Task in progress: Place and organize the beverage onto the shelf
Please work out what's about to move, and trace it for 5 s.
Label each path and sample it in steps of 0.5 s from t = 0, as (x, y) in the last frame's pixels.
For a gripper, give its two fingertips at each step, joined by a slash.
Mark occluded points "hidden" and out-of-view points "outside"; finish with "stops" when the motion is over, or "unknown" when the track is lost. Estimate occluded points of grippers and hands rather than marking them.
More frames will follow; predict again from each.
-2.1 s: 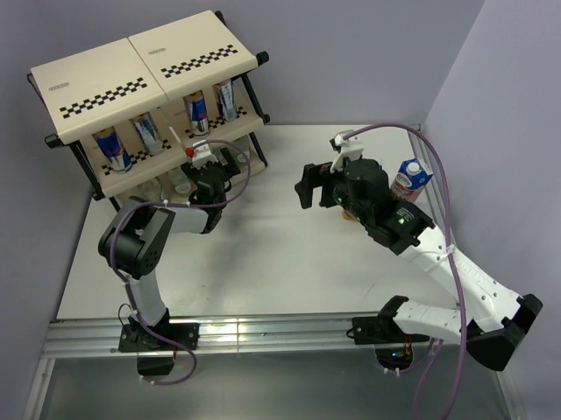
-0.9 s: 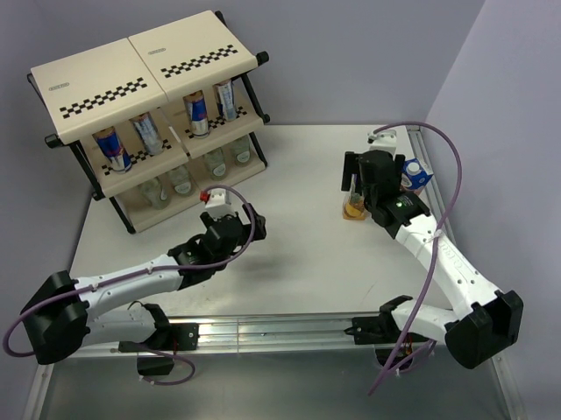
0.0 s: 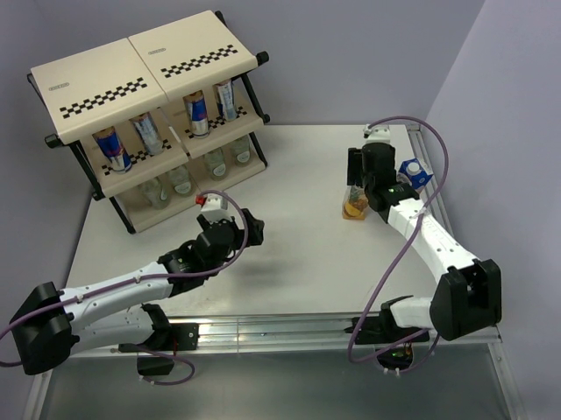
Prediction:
yellow pineapple juice carton: (359, 192) (334, 211) (299, 251) (296, 259) (295, 263) (293, 267) (288, 267) (270, 258) (236, 215) (217, 195) (212, 192)
robot's left gripper: (233, 225)/(262, 222) (254, 220)/(279, 231) (259, 230)/(275, 257) (281, 257)/(286, 286) (288, 263)/(290, 292) (290, 261)/(293, 288) (292, 266)/(294, 282) (267, 256)/(277, 268) (229, 219)/(246, 219) (211, 199)/(226, 192) (212, 198)/(227, 191)
robot's right gripper: (354, 171)/(377, 170) (329, 193)/(349, 186) (295, 239)/(302, 220) (296, 251)/(293, 226) (297, 256)/(292, 231) (291, 262)/(286, 237) (290, 262)/(285, 237) (283, 224)/(292, 188) (280, 216)/(284, 213) (261, 229)/(261, 229) (262, 224)/(262, 224)

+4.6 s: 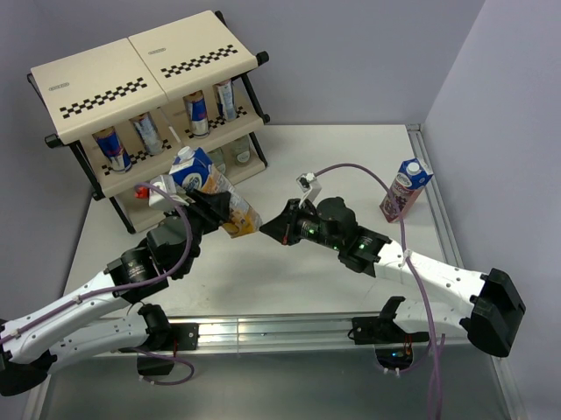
yellow pineapple juice carton: (214, 192) (212, 192) (208, 194) (198, 192) (194, 187) (194, 183) (195, 183) (201, 180) (199, 170) (169, 131) (100, 59)
robot's left gripper: (212, 198)/(227, 191) (211, 198)/(226, 191) (209, 203)/(223, 195) (201, 198)/(212, 189) (197, 192)/(208, 184) (196, 190)/(209, 182) (197, 188)/(209, 181) (205, 190)/(216, 182) (206, 180)/(219, 172) (180, 142)/(200, 138) (90, 63)/(119, 48)
robot's right gripper: (261, 227)/(261, 227) (259, 224)/(259, 224) (252, 227)/(252, 227) (245, 218)/(245, 218) (250, 214)/(250, 214) (258, 206)/(258, 206) (252, 213)/(252, 213) (251, 213)/(251, 213) (254, 207)/(254, 207) (270, 206)/(277, 204) (276, 216)/(285, 214)

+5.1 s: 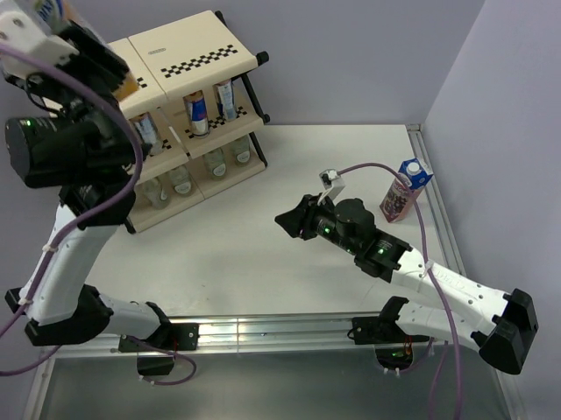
yellow pineapple juice carton: (81, 39) hidden hidden (38, 47) (43, 46) (48, 45) stops
robot's left gripper: (55, 48)/(83, 28) (33, 30)/(58, 13) (41, 44)/(66, 33) (14, 50)/(39, 38) (33, 49)/(57, 38) (36, 52)/(60, 40) (40, 59)/(72, 44) (44, 75)/(82, 56) (37, 75)/(77, 54) (25, 92)/(66, 66) (116, 154)/(150, 147)
robot's right gripper: (276, 217)/(285, 216) (279, 222)/(288, 220) (276, 233)/(283, 230) (272, 240)/(279, 237) (271, 244)/(278, 240) (270, 244)/(278, 240) (271, 244)/(278, 240) (270, 246)/(277, 242) (265, 246)/(284, 237) (277, 223)/(303, 218) (332, 187)/(364, 193)

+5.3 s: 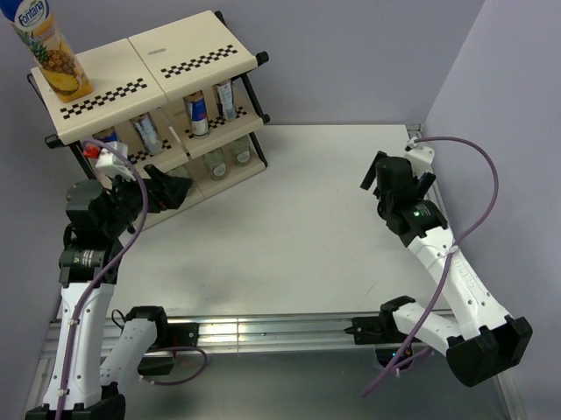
purple grape juice carton: hidden (406, 190) (406, 190) (406, 190) (384, 191) (343, 193) (303, 194) (284, 197) (281, 198) (281, 197) (275, 192)
robot's left gripper: (164, 181)/(191, 180) (186, 206)/(210, 207) (189, 207)/(214, 212) (191, 208)/(216, 213) (191, 208)/(216, 210) (210, 204)/(237, 203) (257, 213)/(286, 227) (266, 207)/(299, 219) (268, 201)/(301, 207) (273, 199)/(294, 203) (262, 203)/(283, 208)
robot's right gripper: (376, 176)/(407, 190) (401, 157)/(429, 175) (403, 159)/(429, 176) (407, 167)/(428, 178) (392, 169)/(414, 177) (334, 174)/(358, 177) (297, 169)/(322, 167) (274, 174)/(302, 169) (275, 179)/(302, 173) (274, 180)/(301, 174) (273, 158)/(312, 156)

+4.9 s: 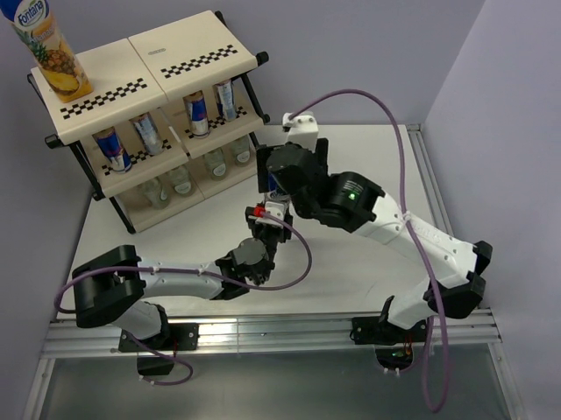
purple grape juice carton: (278, 192) (261, 174) (226, 106) (180, 48) (148, 21) (130, 21) (117, 30) (112, 39) stops
robot's left gripper: (266, 200)/(287, 205) (253, 194)/(275, 197) (229, 134)/(255, 132) (162, 58)/(190, 47) (129, 18)/(158, 9) (108, 27)/(135, 20) (101, 37)/(127, 29) (101, 44)/(126, 35) (98, 47)/(131, 36) (96, 49)/(134, 37) (105, 46)/(125, 39)
robot's right gripper: (266, 168)/(304, 164) (299, 159)/(338, 160) (343, 165)/(379, 171) (332, 180)/(367, 184) (326, 186)/(359, 188) (323, 191)/(356, 193) stops

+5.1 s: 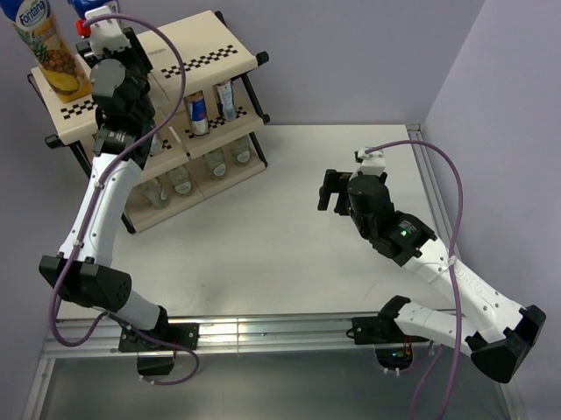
purple grape juice carton: (110, 39) (109, 25) (107, 25) (104, 25) (100, 25) (100, 28) (102, 31) stops
robot's left gripper: (104, 45)/(127, 38) (102, 41)/(126, 34) (102, 41)/(126, 34) (100, 41)/(124, 34) (94, 41)/(118, 33) (92, 56)/(126, 47) (98, 64)/(135, 55) (99, 66)/(137, 56) (99, 68)/(138, 58) (102, 72)/(139, 61) (104, 75)/(142, 62)

